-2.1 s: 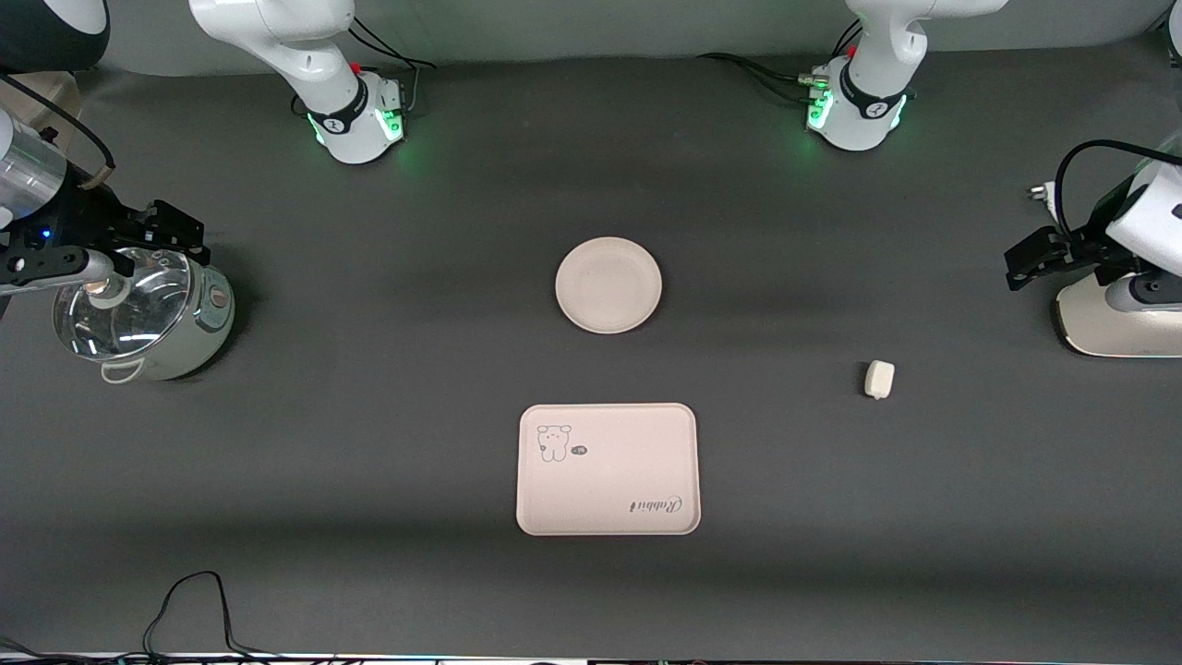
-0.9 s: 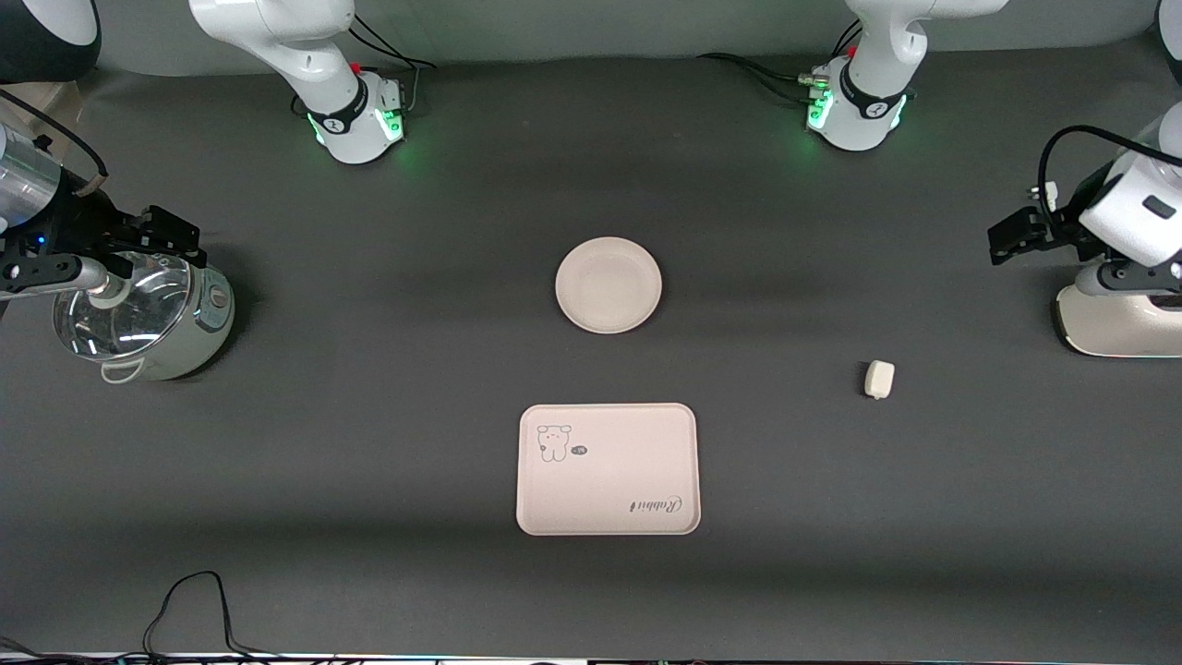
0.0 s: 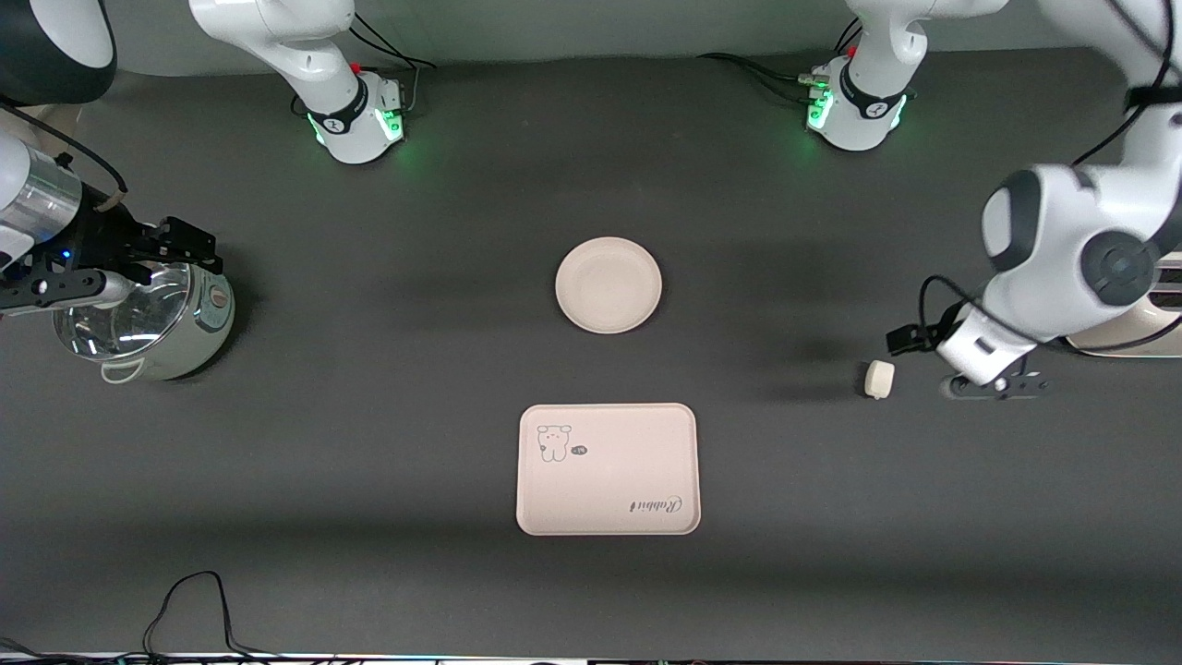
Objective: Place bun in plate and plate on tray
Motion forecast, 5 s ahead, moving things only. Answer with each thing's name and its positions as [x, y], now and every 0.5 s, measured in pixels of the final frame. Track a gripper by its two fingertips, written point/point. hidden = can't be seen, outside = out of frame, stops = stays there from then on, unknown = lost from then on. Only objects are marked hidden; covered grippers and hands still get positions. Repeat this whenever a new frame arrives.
small white bun: [879, 379] [879, 379] [879, 379] [920, 349] [967, 314] [1014, 279] [1011, 238] [934, 249] hidden hidden hidden
robot's left gripper: [894, 351]/[951, 350] [864, 380]/[915, 379] [852, 378]/[900, 376] [860, 378]/[889, 377] [889, 363]/[897, 363] [993, 271]/[1004, 270] [1024, 221]/[1038, 219] [809, 256]/[823, 252] [645, 274]/[657, 270] [606, 264]/[616, 260] [596, 274]/[624, 262]
robot's right gripper: [154, 278]/[219, 269] [177, 282]/[241, 272] [220, 293]/[283, 283] [246, 298]/[309, 289] [263, 298]/[326, 287] [268, 303]/[330, 292] [274, 304]/[335, 293] [273, 304]/[334, 294] [298, 314]/[357, 303] [335, 325]/[391, 313] [381, 336]/[436, 324]

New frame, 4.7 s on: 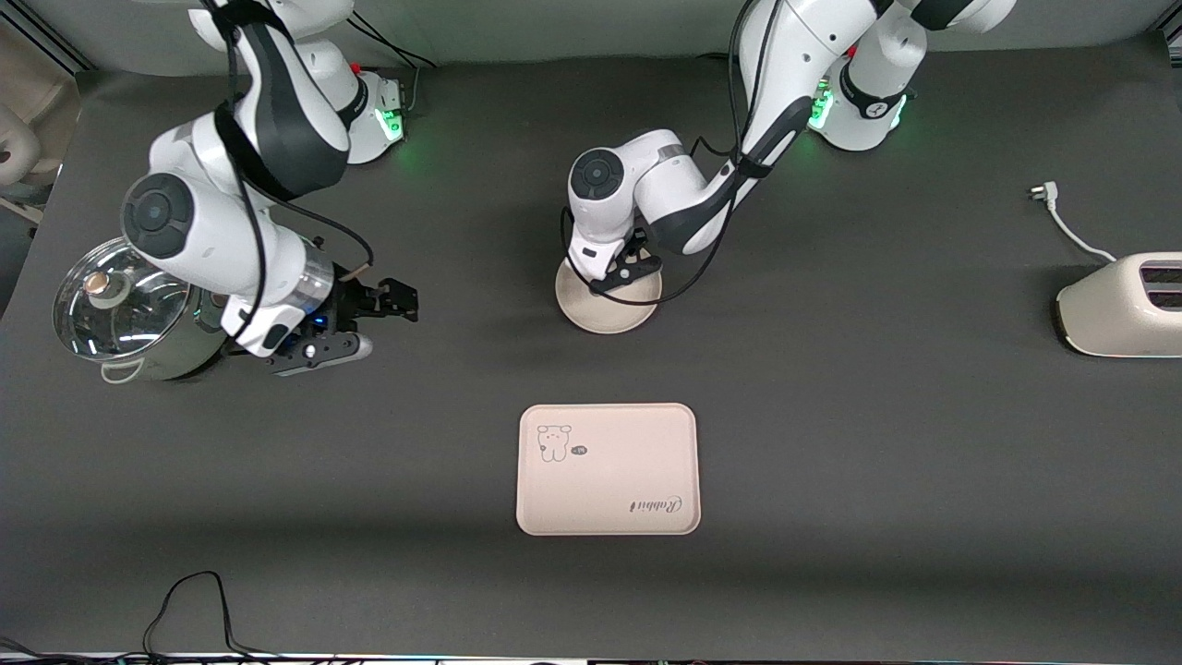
small white bun: hidden hidden [604, 272] [604, 272] [604, 272] [604, 278] [604, 293] [604, 308] [618, 357] [618, 406] [615, 454]
round beige plate: [608, 284] [608, 284] [608, 284] [608, 284] [608, 284] [607, 290] [605, 303] [604, 316] [618, 371] [618, 420] [615, 469]
robot's left gripper: [606, 267]/[618, 262] [593, 284]/[634, 266] [724, 344]/[778, 319] [918, 378]/[983, 353] [974, 337]/[1042, 312] [1019, 315]/[1091, 294] [1036, 284]/[1113, 266] [1034, 274]/[1111, 257] [1041, 275]/[1119, 258] [1045, 276]/[1123, 258] [1051, 271]/[1130, 253]
robot's right gripper: [358, 329]/[413, 316] [401, 347]/[455, 335] [453, 342]/[504, 334] [521, 309]/[567, 302] [541, 299]/[582, 292] [543, 296]/[567, 292] [554, 298]/[557, 298] [549, 317]/[551, 317] [556, 367]/[559, 367] [564, 441]/[567, 441] [560, 462]/[562, 462]

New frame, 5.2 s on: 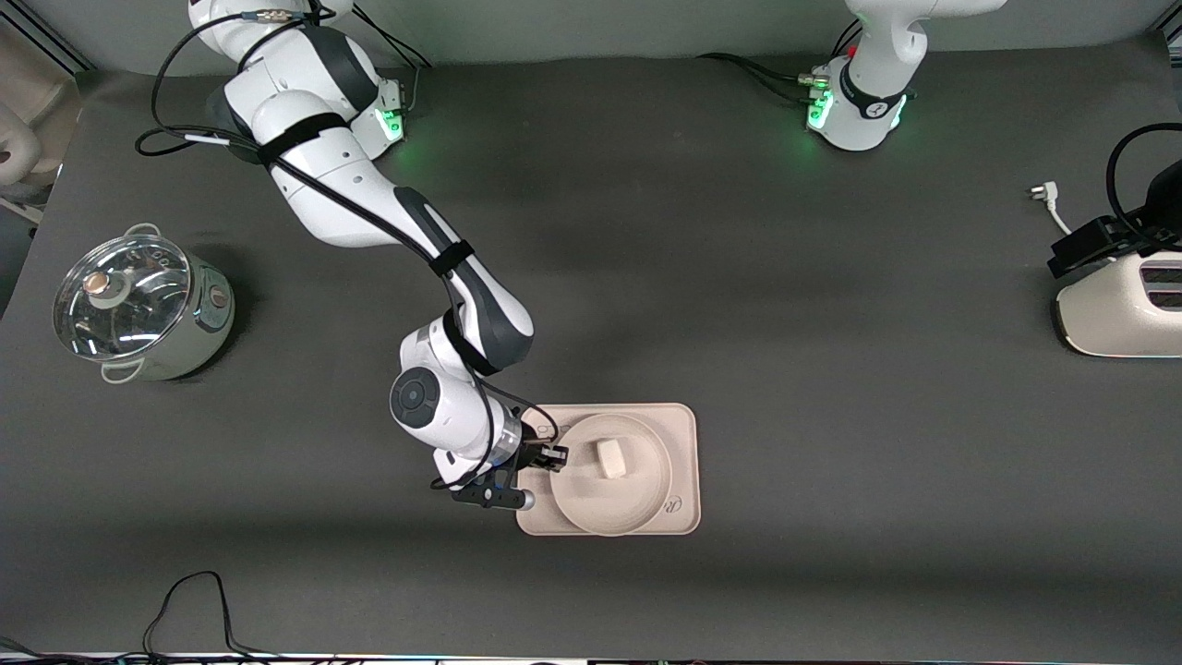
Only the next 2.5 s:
robot's right gripper: [554, 466]/[556, 466] [546, 472]/[564, 474] [509, 470]/[560, 467] [359, 435]/[416, 423] [224, 335]/[287, 328] [155, 270]/[220, 268]

